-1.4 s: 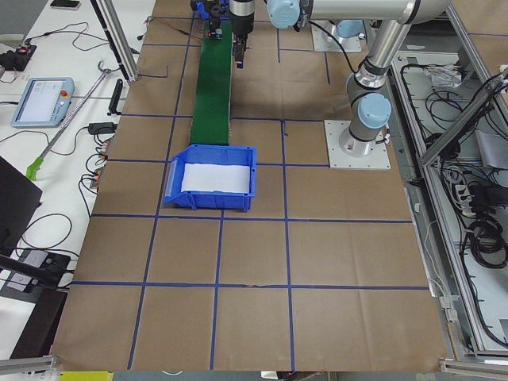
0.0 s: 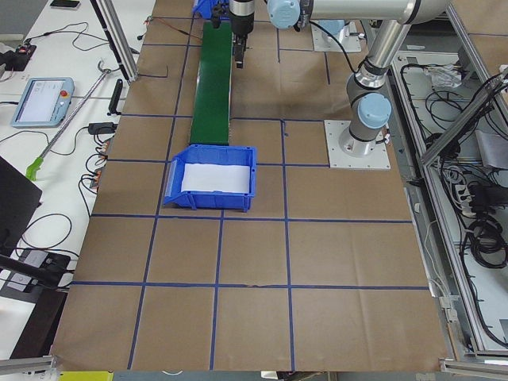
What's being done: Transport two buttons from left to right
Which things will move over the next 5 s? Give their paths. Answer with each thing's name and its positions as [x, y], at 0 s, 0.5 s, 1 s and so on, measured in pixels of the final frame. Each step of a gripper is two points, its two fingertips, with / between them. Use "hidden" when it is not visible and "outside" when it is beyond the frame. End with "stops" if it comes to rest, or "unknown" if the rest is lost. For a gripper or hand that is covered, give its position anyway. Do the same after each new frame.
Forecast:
robot's right gripper: outside outside outside [216, 1]/outside [213, 0]/outside outside outside outside outside outside outside

